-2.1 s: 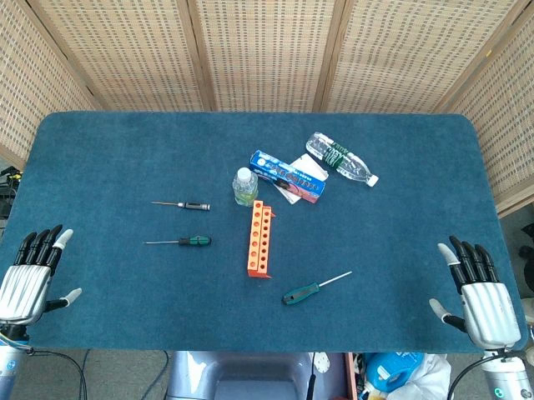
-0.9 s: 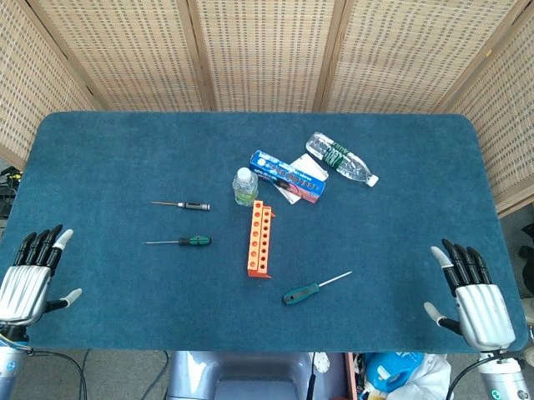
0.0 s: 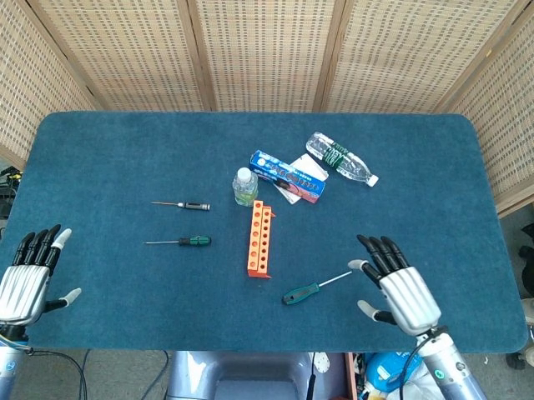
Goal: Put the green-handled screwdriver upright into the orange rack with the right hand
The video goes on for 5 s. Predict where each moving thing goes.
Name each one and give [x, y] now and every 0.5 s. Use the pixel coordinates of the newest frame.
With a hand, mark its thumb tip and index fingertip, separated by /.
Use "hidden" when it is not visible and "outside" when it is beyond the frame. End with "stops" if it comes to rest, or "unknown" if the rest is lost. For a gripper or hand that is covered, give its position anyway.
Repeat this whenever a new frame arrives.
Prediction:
green-handled screwdriver: [314, 288] [314, 288] [314, 288] [314, 288] [314, 288] [314, 288] [314, 288] [314, 290] [314, 288] [318, 276] [320, 261]
right robot hand: [359, 302]/[349, 264] [309, 308]/[296, 278] [293, 308]/[281, 283] [288, 307]/[277, 283] [289, 308]/[279, 286] [294, 308]/[286, 288] [298, 308]/[290, 288] [297, 309]/[291, 292] [297, 306]/[293, 290] [299, 290]/[298, 273] [306, 272]/[307, 255]

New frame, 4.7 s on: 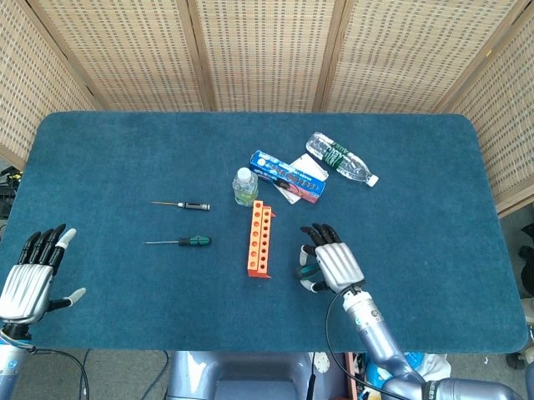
green-handled screwdriver: [320, 268] [320, 256] [321, 245] [319, 239] [307, 236] [295, 229] [285, 227] [275, 225] [269, 225] [265, 223] [263, 221]
right robot hand: [301, 281]/[302, 263] [308, 266]/[310, 249] [315, 253]/[319, 235] [313, 248]/[319, 229] [303, 243]/[311, 224] [292, 236]/[300, 218] [281, 233]/[288, 214] [271, 232]/[278, 214] [265, 231]/[272, 213] [259, 229]/[267, 210] [256, 226]/[264, 208]

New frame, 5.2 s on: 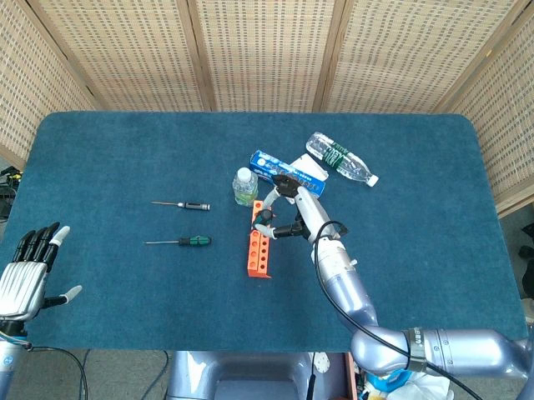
green-handled screwdriver: [262, 220] [267, 217] [269, 218] [266, 222] [259, 227] [254, 233] [252, 241] [241, 246] stops
orange rack: [259, 239] [259, 239] [259, 239] [259, 240] [257, 244] [255, 249] [253, 254] [249, 257] stops
right robot hand: [255, 226]/[264, 208] [261, 221]/[269, 203] [262, 223]/[270, 206] [260, 227]/[268, 210] [252, 234]/[259, 217] [247, 240]/[254, 223] [245, 248]/[252, 230] [245, 251]/[248, 225] [249, 249]/[250, 221] [290, 251]/[290, 218] [358, 266]/[357, 224]

